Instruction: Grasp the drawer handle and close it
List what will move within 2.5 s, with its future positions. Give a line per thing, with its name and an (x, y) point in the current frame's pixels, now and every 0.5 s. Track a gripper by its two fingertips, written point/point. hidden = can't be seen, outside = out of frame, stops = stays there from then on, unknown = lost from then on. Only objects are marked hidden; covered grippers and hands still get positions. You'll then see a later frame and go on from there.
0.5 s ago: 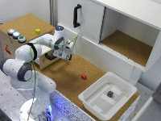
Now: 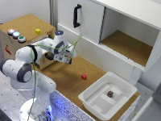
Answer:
wooden drawer with black handle: (44, 53) (44, 53) (43, 52) (41, 51) (39, 50) (35, 47)
gripper: (71, 58)/(63, 56) (67, 58)/(65, 57) (64, 56)/(64, 56) (62, 54)/(62, 54) (58, 51)/(58, 51) (54, 47)/(54, 47)

